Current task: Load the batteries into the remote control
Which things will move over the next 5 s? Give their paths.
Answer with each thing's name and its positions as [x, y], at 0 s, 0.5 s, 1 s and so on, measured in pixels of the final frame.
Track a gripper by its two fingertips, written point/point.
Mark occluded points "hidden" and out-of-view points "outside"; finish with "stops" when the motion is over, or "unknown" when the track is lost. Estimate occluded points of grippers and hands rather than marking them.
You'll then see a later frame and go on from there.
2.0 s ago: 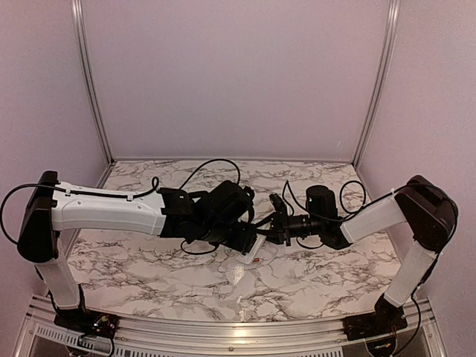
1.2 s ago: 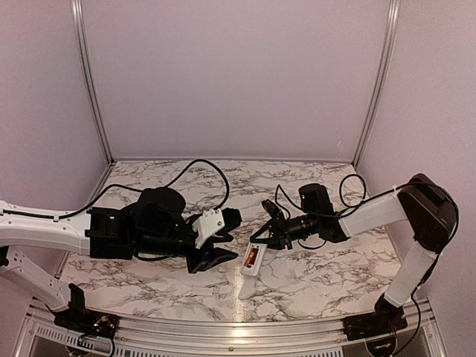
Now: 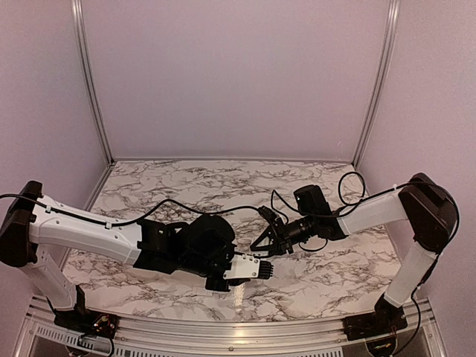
white remote control: [257, 257] [257, 257] [257, 257] [258, 258] [259, 258] [260, 258] [261, 255] [265, 251] [272, 246] stops
orange battery: hidden hidden hidden hidden hidden hidden hidden [242, 328] [233, 338] [234, 325] [235, 312]
left gripper: [248, 268]/[248, 280] [249, 267]/[248, 279] [249, 266]/[248, 277] [251, 265]/[250, 275] [252, 264]/[251, 274] [252, 264]/[251, 274] [241, 256]/[243, 262] [231, 271]/[234, 276] [226, 332]/[226, 344] [228, 321]/[227, 330] [229, 308]/[229, 315]
right gripper: [250, 248]/[254, 250] [250, 247]/[254, 249] [250, 247]/[254, 249] [251, 247]/[255, 249] [252, 247]/[256, 249] [253, 247]/[257, 249] [255, 243]/[259, 246] [259, 238]/[263, 241] [267, 233]/[271, 236] stops

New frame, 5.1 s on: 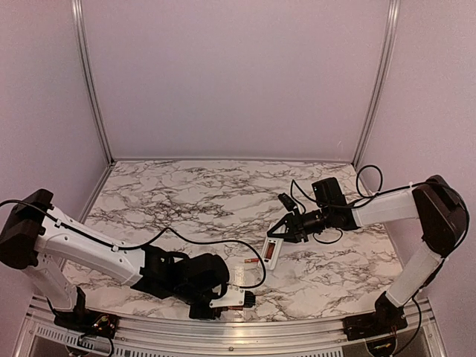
white remote control: [272, 246] [273, 247] [272, 249] [265, 247] [254, 242] [249, 246] [248, 249] [245, 252] [241, 255] [243, 253] [253, 246]
orange battery: [235, 308] [231, 291] [229, 279] [230, 278] [230, 280] [230, 281] [230, 281] [229, 279] stops
left gripper: [230, 305]/[229, 310] [228, 288]/[227, 293] [226, 276]/[225, 281] [220, 269]/[222, 275] [215, 270]/[221, 275] [226, 285]/[231, 290] [229, 283]/[234, 288] [225, 277]/[230, 282] [223, 272]/[226, 276] [224, 270]/[227, 274] [230, 270]/[234, 274]
right gripper: [267, 233]/[271, 236] [267, 234]/[271, 237] [267, 236]/[271, 239] [259, 235]/[264, 237] [247, 230]/[251, 233] [241, 235]/[246, 237] [240, 238]/[246, 240] [237, 242]/[242, 244] [233, 246]/[238, 247] [236, 243]/[241, 245] [246, 234]/[250, 237]

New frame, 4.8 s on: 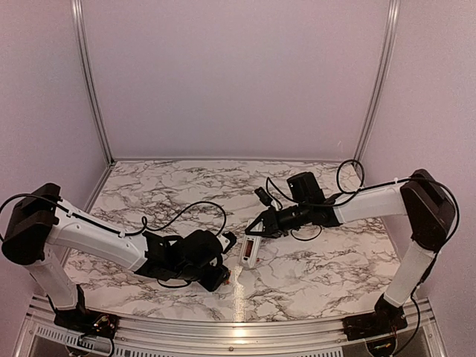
white remote control: [251, 244] [253, 248] [252, 248] [253, 250] [254, 249] [256, 247] [265, 245] stops
left gripper: [227, 270]/[231, 274] [240, 267]/[243, 271] [250, 262]/[252, 265] [251, 263]/[253, 266] [254, 262]/[256, 265] [256, 259]/[258, 262] [233, 233]/[233, 237] [236, 262]/[228, 272] [236, 273]/[228, 286] [237, 277]/[232, 288] [240, 273]/[236, 282]
right gripper: [245, 231]/[249, 234] [246, 236]/[250, 238] [245, 236]/[249, 238] [245, 238]/[250, 240] [245, 237]/[250, 239] [246, 235]/[252, 237] [256, 233]/[261, 236] stops

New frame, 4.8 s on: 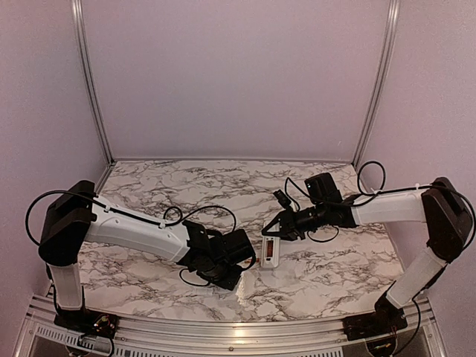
white remote control: [271, 245] [263, 248] [257, 250] [255, 252] stops
left gripper: [236, 278]/[231, 289] [245, 265]/[242, 273] [252, 255]/[251, 260] [252, 258]/[250, 262] [252, 260]/[250, 264] [251, 258]/[250, 262] [251, 256]/[249, 260] [250, 255]/[248, 259] [248, 252]/[246, 257] [241, 242]/[240, 246] [236, 239]/[238, 246]
right gripper: [262, 233]/[266, 235] [255, 236]/[259, 239] [249, 240]/[253, 242] [246, 242]/[250, 244] [245, 240]/[250, 243] [245, 239]/[249, 242] [244, 239]/[248, 242] stops

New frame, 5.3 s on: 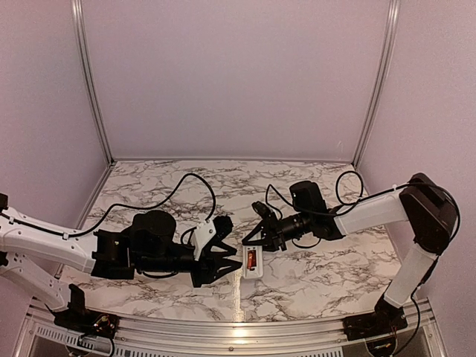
left gripper: [237, 251]/[242, 264] [249, 259]/[252, 271] [254, 263]/[255, 274] [255, 262]/[257, 272] [255, 260]/[257, 269] [254, 258]/[255, 268] [252, 257]/[254, 266] [246, 258]/[249, 265] [233, 263]/[239, 269] [235, 254]/[238, 259] [246, 247]/[246, 250]

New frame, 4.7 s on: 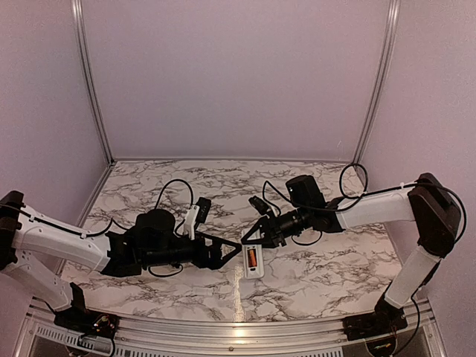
white remote control: [252, 252] [252, 251] [251, 250] [251, 249] [251, 247] [255, 241] [263, 224] hidden hidden [299, 205] [293, 217]
orange battery: [253, 258] [252, 257] [251, 256] [251, 254] [251, 251] [253, 245] [260, 231] [257, 243] [257, 252] stops
left gripper: [241, 245]/[242, 248] [250, 249]/[251, 252] [256, 252]/[257, 256] [254, 253]/[255, 256] [252, 252]/[253, 256] [248, 250]/[248, 254] [236, 246]/[236, 250] [231, 250]/[231, 253] [235, 253]/[236, 257] [244, 256]/[246, 260] [246, 258]/[249, 262]
right gripper: [241, 241]/[246, 243] [240, 239]/[245, 242] [239, 238]/[245, 240] [239, 237]/[245, 239] [240, 234]/[245, 236] [244, 229]/[249, 231] [252, 213]/[257, 215] [252, 216]/[257, 216] [272, 202]/[276, 203] [289, 195]/[294, 197] [284, 207]/[289, 208]

